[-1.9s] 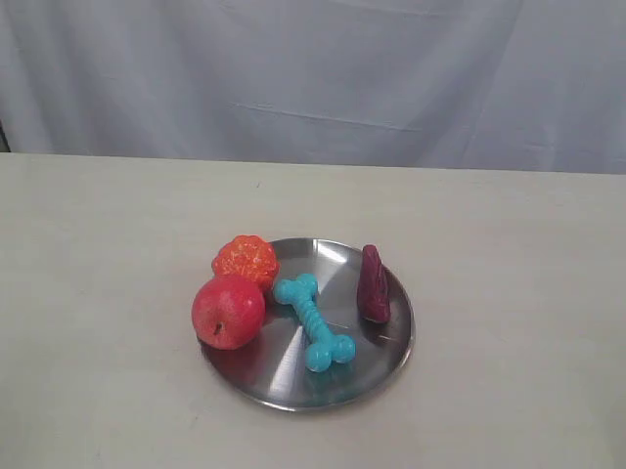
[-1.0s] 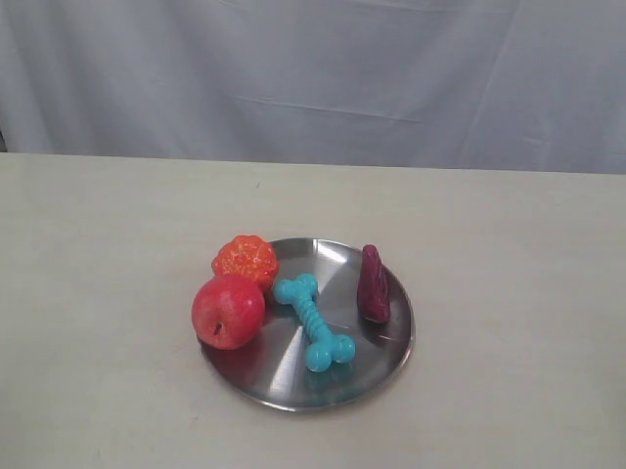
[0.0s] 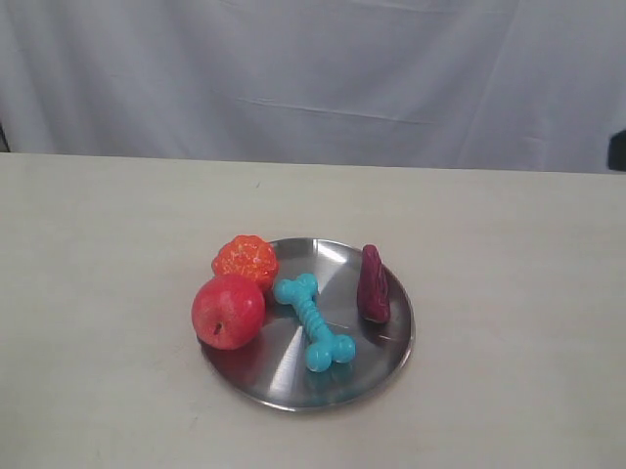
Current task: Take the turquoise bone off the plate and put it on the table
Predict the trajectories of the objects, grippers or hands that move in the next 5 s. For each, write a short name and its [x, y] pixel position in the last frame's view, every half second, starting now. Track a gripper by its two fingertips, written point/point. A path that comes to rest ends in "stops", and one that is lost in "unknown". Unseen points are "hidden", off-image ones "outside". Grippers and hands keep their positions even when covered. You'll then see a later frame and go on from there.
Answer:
turquoise toy bone: [314, 321] [314, 321] [314, 321] [314, 321] [314, 321] [314, 321] [314, 321] [314, 321] [314, 321] [313, 321] [312, 286]
robot's right gripper: [616, 153]/[616, 153] [395, 222]/[395, 222] [313, 290]/[313, 290] [306, 296]/[306, 296] [304, 292]/[304, 292] [280, 301]/[327, 284] [276, 311]/[321, 295] [286, 321]/[326, 299] [289, 337]/[328, 316] [298, 331]/[320, 320] [296, 309]/[320, 299]

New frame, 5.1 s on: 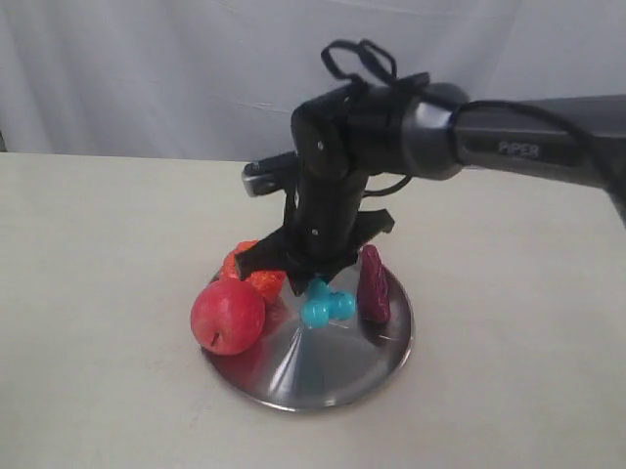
turquoise toy bone: [312, 279] [379, 178] [554, 186] [499, 276] [472, 320] [468, 330] stops
robot's right gripper: [294, 291]/[319, 281] [356, 184]/[387, 175] [525, 190]/[560, 186] [477, 294]/[505, 294] [458, 326]/[484, 325] [452, 332]/[477, 331] [437, 320]/[490, 319] [517, 230]/[554, 232] outside [606, 335]/[606, 335] [596, 356]/[596, 356]

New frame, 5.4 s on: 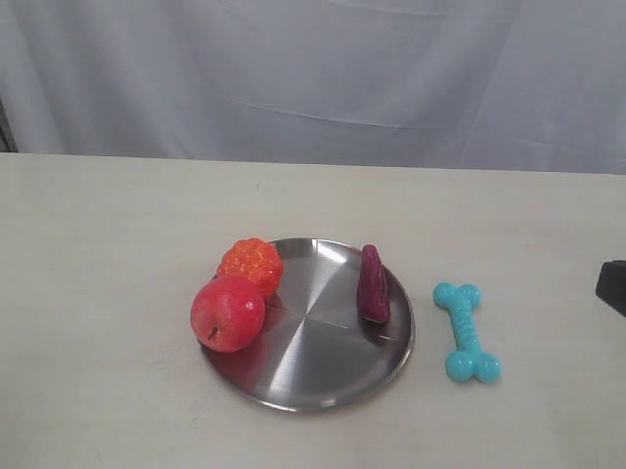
robot's right gripper: [611, 280]/[611, 280] outside outside outside stops

